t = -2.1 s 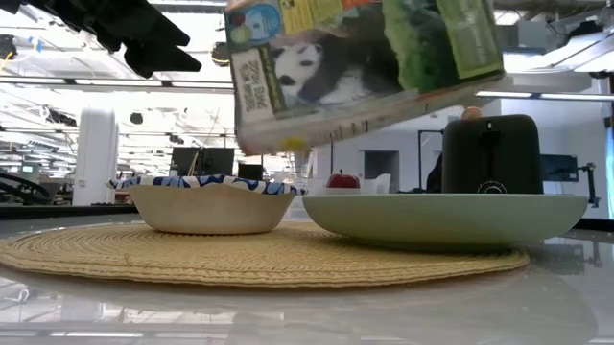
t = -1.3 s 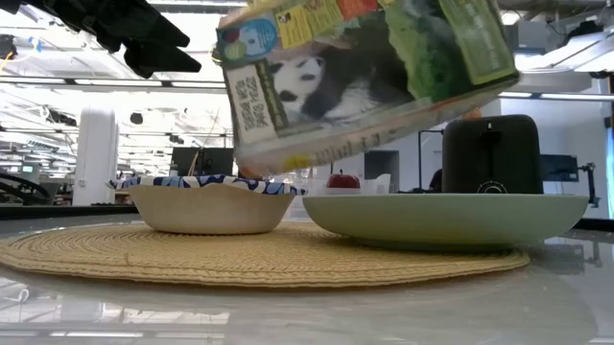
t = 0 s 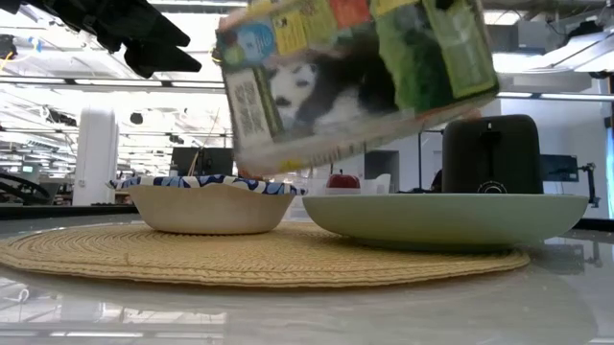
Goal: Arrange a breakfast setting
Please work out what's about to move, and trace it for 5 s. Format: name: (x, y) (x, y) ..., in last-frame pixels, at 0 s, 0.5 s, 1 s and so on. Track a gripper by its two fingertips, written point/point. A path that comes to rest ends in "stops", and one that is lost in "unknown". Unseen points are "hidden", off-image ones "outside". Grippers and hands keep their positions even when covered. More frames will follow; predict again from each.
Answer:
panda cereal box: (356, 68) (359, 73) (363, 77) (363, 76) (363, 73) (363, 67) (366, 55) (369, 43) (367, 24) (363, 4) (347, 0)
robot's left gripper: (200, 67)/(188, 45) (199, 67)/(188, 45) (200, 67)/(188, 45) (199, 67)/(188, 45) (199, 67)/(188, 45) (199, 67)/(188, 45) (199, 67)/(188, 45) (200, 66)/(188, 45) (203, 66)/(192, 44) (249, 33)/(244, 6) outside
robot's right gripper: (445, 14)/(432, 31) (441, 16)/(428, 33) (454, 19)/(441, 36) (451, 19)/(438, 36) (449, 14)/(437, 32) (445, 12)/(433, 29) outside/(434, 13) (467, 10)/(452, 29) outside/(444, 13) outside outside

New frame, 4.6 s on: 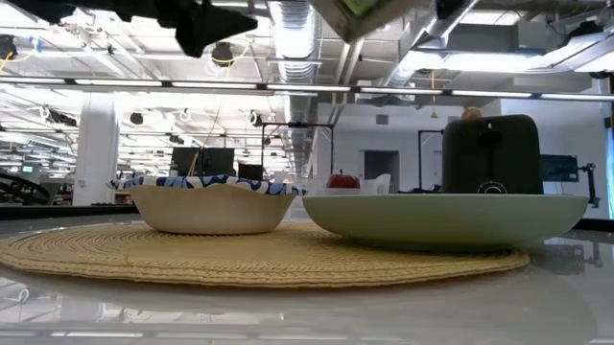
panda cereal box: (363, 0) (343, 0) (323, 0) (298, 8) (254, 49) (210, 90) (174, 124) (171, 128) (168, 132) stops
robot's left gripper: (258, 22)/outside outside outside outside (203, 26)/(205, 21) (154, 115)/(159, 115) (140, 158)/(147, 159) (131, 172)/(145, 174) (118, 175)/(132, 176) (92, 193)/(101, 187) (143, 140)/(128, 113)
robot's right gripper: outside outside outside outside outside/(413, 14) (411, 30)/(398, 55) (394, 56)/(383, 77) (391, 50)/(381, 72) (392, 50)/(382, 72) (395, 49)/(383, 71) (399, 52)/(387, 74)

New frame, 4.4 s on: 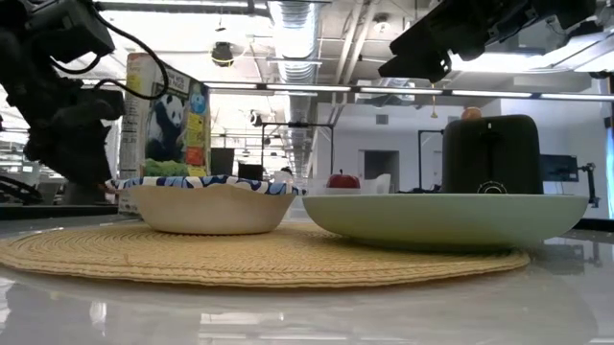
bagel half: (471, 130) (471, 130) (471, 130) (471, 130) (471, 130) (472, 130) (473, 130) (470, 117) (463, 85) (453, 88) (443, 100)
robot's left gripper: (96, 190)/(108, 186) (128, 160)/(118, 138) (177, 100)/(153, 68) (208, 91)/(186, 63) (212, 94)/(196, 69) (213, 96)/(198, 71) (213, 96)/(199, 71) (215, 90)/(201, 63) stops
robot's right gripper: (394, 48)/(383, 70) (396, 51)/(384, 74) (420, 43)/(416, 61) (449, 55)/(463, 64) (467, 96)/(492, 97) (453, 116)/(479, 115) (457, 121)/(476, 119) (457, 103)/(467, 102) (455, 69)/(464, 69) (457, 27)/(462, 33) (450, 29)/(451, 39)

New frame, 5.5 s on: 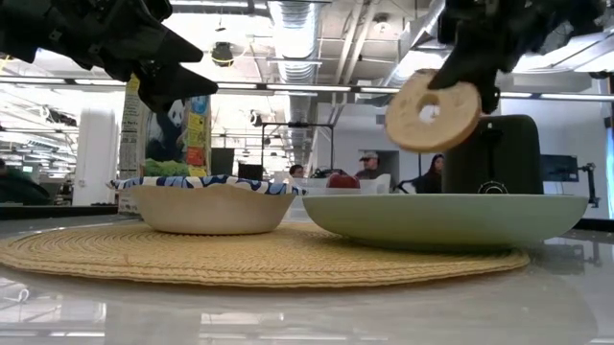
red apple: (342, 190) (342, 190) (342, 190) (342, 190) (342, 190) (342, 190) (342, 190) (342, 190) (346, 189) (351, 189) (348, 151)
robot's right gripper: (428, 89)/(428, 100) (411, 136)/(411, 147) (414, 160)/(411, 176) (405, 71)/(395, 110) (358, 28)/(352, 61) (340, 39)/(342, 66) (336, 76)/(348, 95) (325, 151)/(345, 155) (332, 178)/(353, 179) (340, 201)/(358, 199) (336, 153)/(351, 156)

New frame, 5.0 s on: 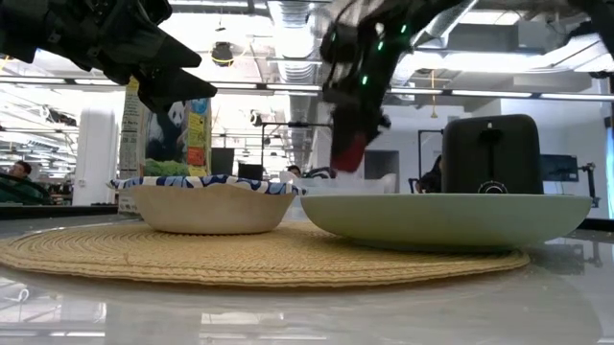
red apple: (348, 151) (347, 103) (336, 168) (336, 174) (336, 181) (337, 186) stops
robot's right gripper: (336, 153)/(351, 156) (338, 99)/(346, 110) (330, 177)/(336, 178) (331, 195)/(337, 193) (335, 147)/(341, 153) (408, 21)/(404, 53) (528, 16)/(517, 54) outside outside outside outside

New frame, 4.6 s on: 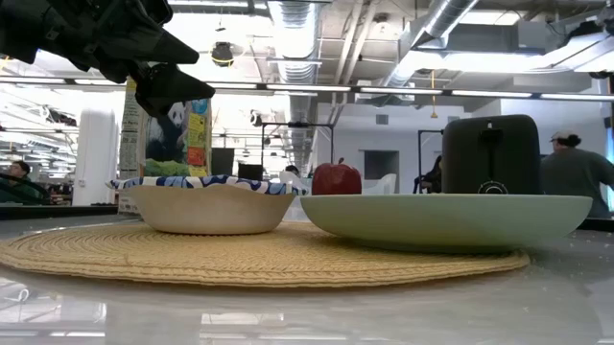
clear drinking glass: hidden hidden hidden hidden hidden hidden hidden hidden (581, 43) (452, 12) hidden
robot's left gripper: (213, 91)/(197, 62) (213, 91)/(197, 62) (213, 91)/(197, 62) (213, 91)/(197, 62) (213, 91)/(197, 62) (213, 91)/(198, 62) (213, 91)/(197, 62) (213, 91)/(198, 62) (213, 91)/(198, 62) (219, 74)/(204, 42) (251, 43)/outside

